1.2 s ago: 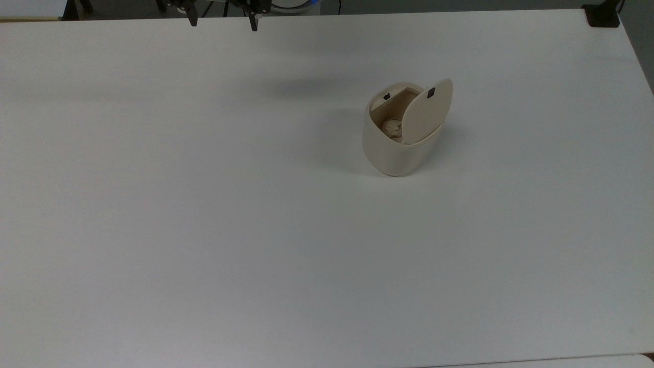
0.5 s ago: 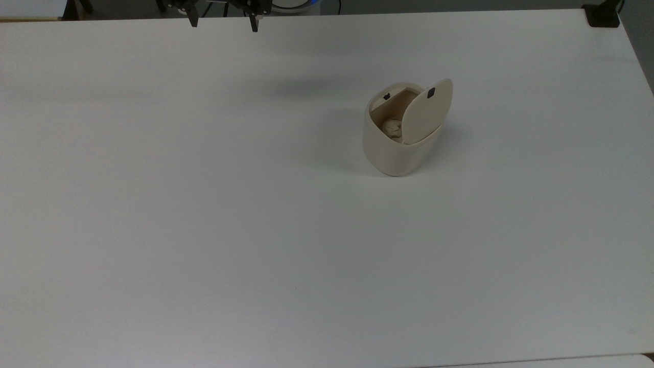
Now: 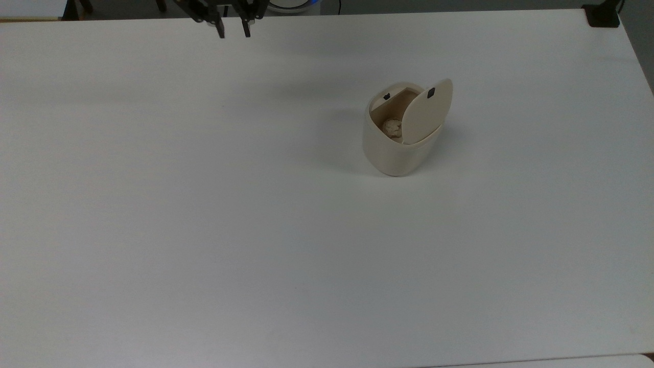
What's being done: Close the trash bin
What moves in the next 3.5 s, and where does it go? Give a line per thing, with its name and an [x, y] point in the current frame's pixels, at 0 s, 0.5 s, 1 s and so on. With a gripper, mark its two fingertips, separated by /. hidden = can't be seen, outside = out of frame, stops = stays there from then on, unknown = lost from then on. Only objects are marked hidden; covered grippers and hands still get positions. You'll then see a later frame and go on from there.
beige trash bin lid: [426, 111] [426, 111] [426, 111] [426, 111] [420, 110] [407, 110] stops
gripper: [225, 33]/[248, 32] [322, 64]/[322, 64] [417, 91]/[417, 91] [432, 102]/[432, 102] [420, 96]/[421, 96] [397, 102]/[397, 102] stops

